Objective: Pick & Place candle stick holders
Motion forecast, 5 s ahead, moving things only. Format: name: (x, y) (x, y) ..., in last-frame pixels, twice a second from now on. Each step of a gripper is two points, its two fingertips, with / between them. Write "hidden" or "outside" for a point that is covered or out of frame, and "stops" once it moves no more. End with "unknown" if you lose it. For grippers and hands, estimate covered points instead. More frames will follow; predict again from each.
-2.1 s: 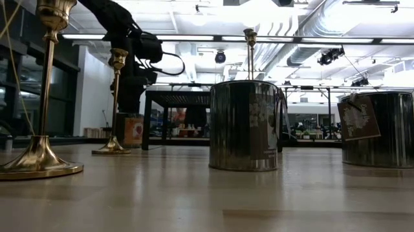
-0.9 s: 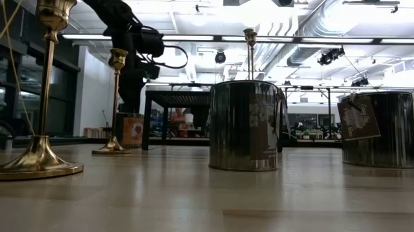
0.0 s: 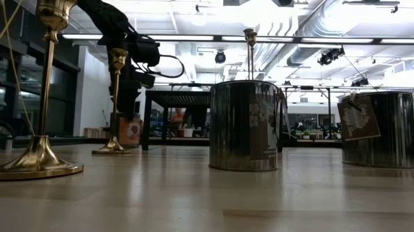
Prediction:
metal can with orange label: (125, 131) (117, 130) (114, 130) (122, 111) (129, 91) (137, 72) (162, 72) (187, 72) (198, 75) (199, 78) (200, 79)
robot's left gripper: (124, 122)/(127, 123) (116, 126)/(119, 127) (113, 126)/(115, 127) (113, 121)/(115, 122) (118, 101)/(123, 100) (136, 69)/(140, 68) (163, 65)/(159, 67) (191, 66)/(186, 70) (202, 71)/(197, 74) (203, 74)/(198, 77) (203, 78)/(200, 82)

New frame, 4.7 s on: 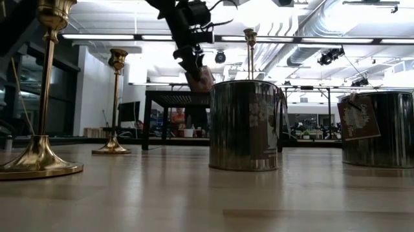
metal can with orange label: (200, 79) (201, 80) (201, 80) (202, 80) (206, 81) (207, 81) stops
robot's left gripper: (203, 78)/(199, 81) (203, 79)/(200, 82) (204, 79)/(201, 82) (206, 78)/(203, 81) (210, 78)/(207, 82) (210, 77)/(208, 81) (209, 77)/(212, 80) (211, 77)/(215, 77) (210, 77)/(215, 78) (210, 74)/(214, 75) (204, 63)/(209, 62)

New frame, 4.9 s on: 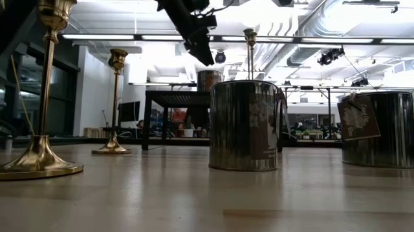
robot's left gripper: (207, 66)/(212, 65) (183, 52)/(187, 47) (149, 43)/(152, 34) (114, 40)/(113, 31) (89, 48)/(79, 27) (67, 57)/(54, 31) (28, 66)/(17, 38) outside outside outside outside

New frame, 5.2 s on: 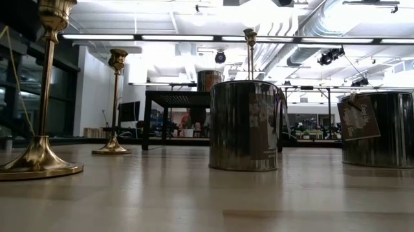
metal can with pale label: hidden hidden hidden hidden hidden hidden hidden (49, 10) (117, 10) (144, 31) (159, 51)
robot's left gripper: outside outside outside outside outside outside outside (56, 9)/outside (113, 16)/outside (142, 39)/(146, 27) (154, 60)/(158, 55)

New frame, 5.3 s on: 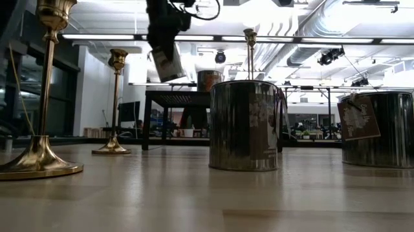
metal can with pale label: (168, 63) (172, 71) (174, 76) (175, 78) (175, 79) (176, 79) (177, 80) (180, 78) (185, 77) stops
robot's left gripper: (163, 64)/(170, 61) (165, 73)/(173, 73) (168, 78)/(177, 79) (169, 82)/(178, 82) (172, 84)/(180, 83) (171, 85)/(180, 84) (175, 82)/(184, 81) (176, 79)/(184, 78) (184, 82)/(191, 78) stops

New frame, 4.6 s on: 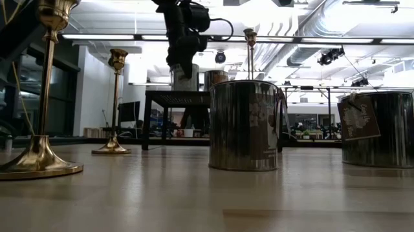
robot's left gripper: (182, 83)/(188, 79) (184, 82)/(192, 79) (181, 82)/(189, 79) (178, 84)/(188, 79) (173, 77)/(183, 72) (162, 53)/(172, 45) (154, 30)/(162, 17) (144, 24)/(149, 10) (113, 34)/(113, 13) (95, 50)/(86, 25) (99, 66)/(85, 44)

